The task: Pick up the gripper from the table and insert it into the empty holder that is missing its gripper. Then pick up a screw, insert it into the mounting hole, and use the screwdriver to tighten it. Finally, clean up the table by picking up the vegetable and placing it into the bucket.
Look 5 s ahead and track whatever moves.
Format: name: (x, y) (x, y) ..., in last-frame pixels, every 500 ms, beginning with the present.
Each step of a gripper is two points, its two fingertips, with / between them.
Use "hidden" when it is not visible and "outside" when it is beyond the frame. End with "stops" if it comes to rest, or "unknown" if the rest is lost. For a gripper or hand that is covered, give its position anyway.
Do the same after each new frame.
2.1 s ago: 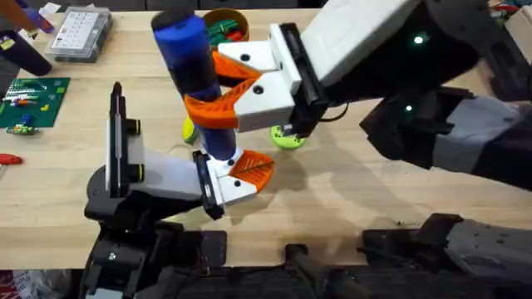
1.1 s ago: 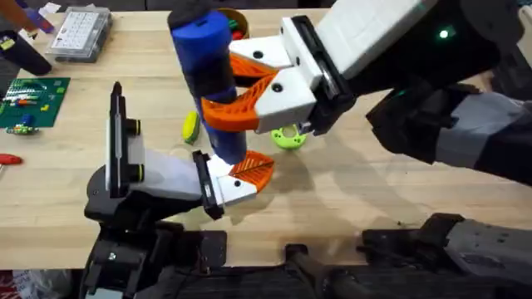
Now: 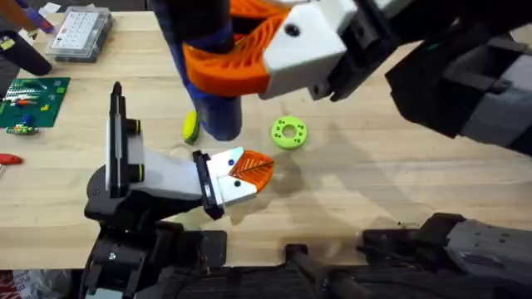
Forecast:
blue electric screwdriver: (202, 50) (199, 29) (175, 46) (179, 50) (186, 58) (194, 61) (205, 64) (196, 73) (194, 82) (191, 87) (191, 91)
robot's right gripper: (172, 47)/(172, 47) (158, 7)/(158, 7) (147, 90)/(147, 90) (161, 105)/(161, 105) (168, 101)/(168, 101) (176, 89)/(176, 89) (185, 80)/(185, 79) (174, 87)/(174, 87) (176, 96)/(175, 96) (174, 98)/(174, 98) (177, 107)/(177, 106)

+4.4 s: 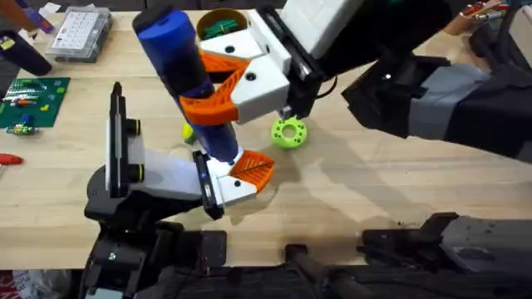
blue electric screwdriver: (191, 86) (191, 91) (191, 91) (191, 90) (194, 87) (194, 86) (194, 86) (197, 90) (197, 92) (198, 79) (198, 63)
robot's right gripper: (174, 98)/(174, 98) (177, 106)/(177, 106) (176, 105)/(176, 105) (176, 105)/(176, 105) (178, 102)/(178, 102) (180, 100)/(180, 99) (179, 99)/(179, 99) (182, 103)/(182, 102) stops

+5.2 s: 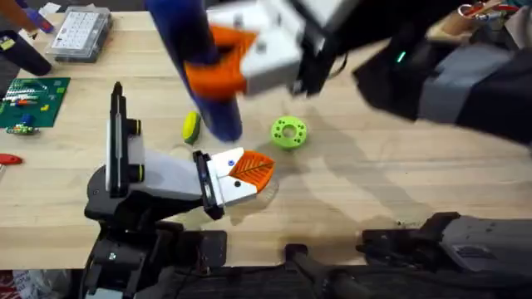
blue electric screwdriver: (199, 56) (241, 42) (284, 27) (324, 19) (352, 39) (380, 60) (371, 70) (363, 80) (354, 91) stops
robot's left gripper: (274, 165)/(274, 165) (274, 165)/(274, 165) (274, 165)/(274, 165) (274, 165)/(274, 165) (274, 165)/(274, 165) (274, 165)/(274, 165) (274, 165)/(274, 165) (274, 165)/(274, 165) (266, 144)/(284, 188) stops
robot's right gripper: (178, 68)/(178, 68) (180, 15)/(180, 15) outside outside (349, 42)/(349, 42) (360, 61)/(360, 61) (346, 82)/(346, 82) (341, 91)/(341, 91) (339, 103)/(342, 73) (334, 85)/(344, 49) (333, 84)/(344, 48)

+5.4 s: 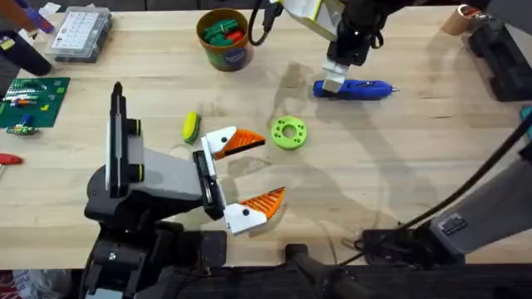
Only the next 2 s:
blue electric screwdriver: (354, 90) (354, 90) (353, 100) (352, 110) (351, 115)

